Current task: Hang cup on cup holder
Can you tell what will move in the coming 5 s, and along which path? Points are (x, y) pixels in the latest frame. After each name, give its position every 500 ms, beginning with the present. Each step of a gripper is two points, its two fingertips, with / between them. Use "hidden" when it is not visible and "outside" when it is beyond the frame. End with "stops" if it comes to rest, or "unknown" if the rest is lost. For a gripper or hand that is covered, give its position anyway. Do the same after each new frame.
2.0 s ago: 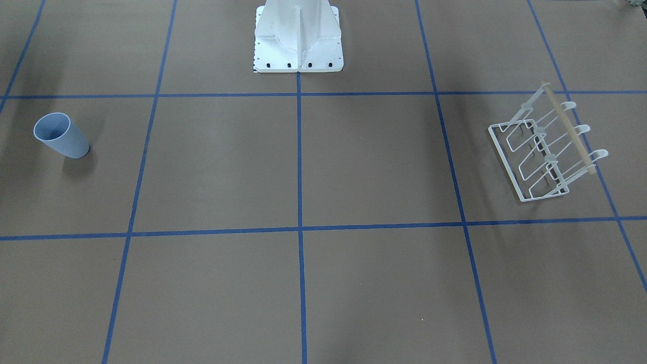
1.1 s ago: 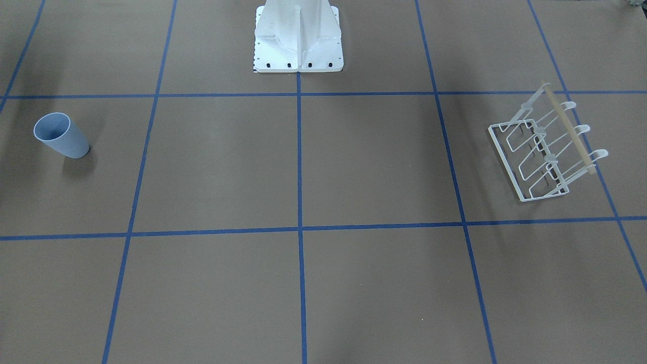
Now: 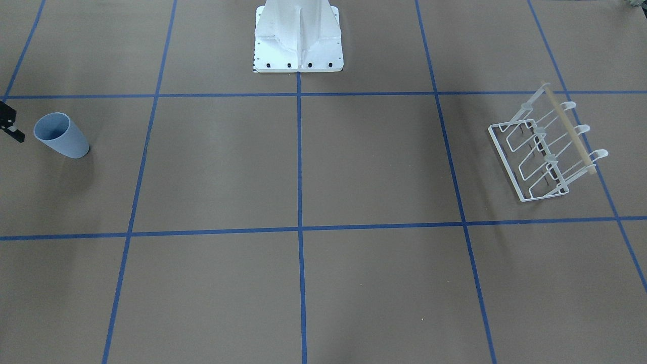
light blue cup: (63, 135) (63, 135) (63, 135) (63, 133) (63, 131) (59, 131) (57, 128) (76, 106) (105, 79) (158, 39) (210, 0)
robot's left gripper: outside outside outside outside outside outside outside (630, 130)/(592, 100) (497, 105)/(472, 64) (396, 61)/(379, 14) (343, 13)/outside
robot's right gripper: (22, 140)/outside (55, 125)/(14, 139) (46, 131)/(8, 144) (46, 133)/(18, 144) (44, 136)/(42, 137) (33, 134)/(31, 135) (29, 139)/(28, 140) (52, 124)/(50, 126) (70, 88)/(68, 90) (123, 48)/(122, 51) (193, 11)/(193, 14)

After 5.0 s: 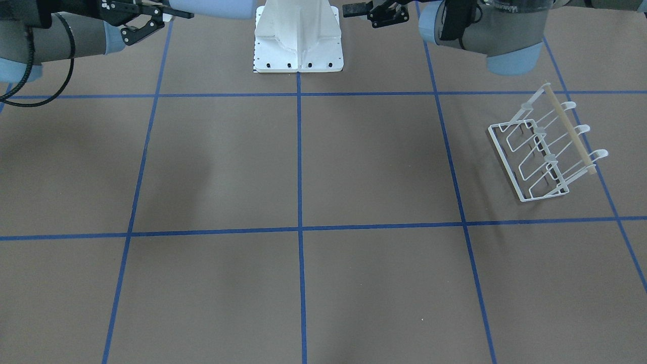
robot's left gripper: (343, 13)/outside outside outside outside outside outside outside outside outside stops
robot's right gripper: (193, 11)/(193, 14) outside outside outside outside outside outside outside outside outside/(262, 19) (239, 10)/(231, 62)

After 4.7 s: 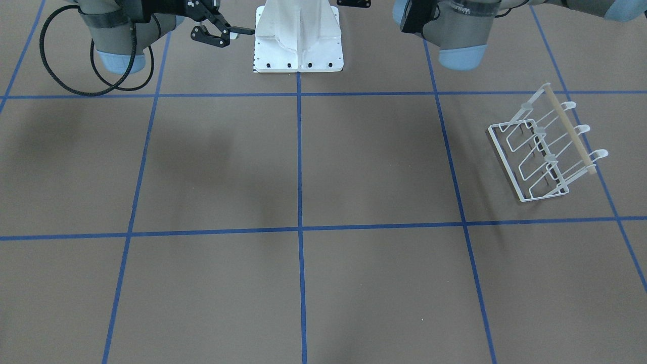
light blue cup: hidden hidden hidden (329, 28) (368, 41) (441, 65) (506, 86) (540, 102) (557, 119) (563, 136) (569, 154)
robot's left gripper: outside outside (317, 2)/outside (332, 32)/outside (388, 46)/(366, 14) (464, 65)/(434, 41) (540, 82)/(503, 67) (575, 94)/(537, 82) (586, 118)/(549, 105) (593, 142)/(558, 128) (596, 156)/(562, 143)
robot's right gripper: outside/(253, 32) (224, 51)/(209, 96) (156, 138)/(124, 163) (59, 183)/(15, 197) outside outside outside outside outside stops

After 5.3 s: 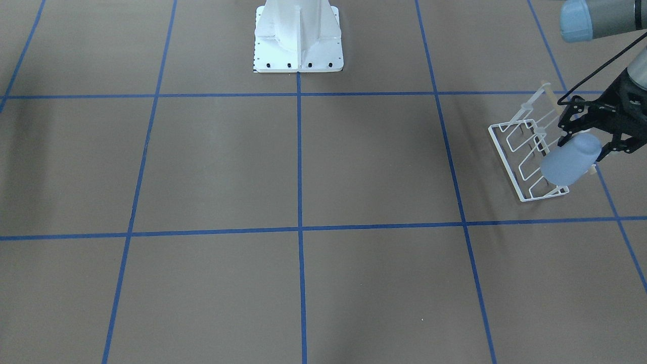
light blue cup: (570, 159) (567, 160) (563, 161) (563, 167) (559, 173) (545, 179) (539, 181) stops
robot's left gripper: (597, 158)/(563, 145) (597, 158)/(563, 146) (589, 160)/(557, 147) (589, 169)/(557, 157) (588, 174)/(557, 162) (576, 184)/(546, 172) (578, 185)/(540, 167) (602, 179)/(559, 160) outside outside outside

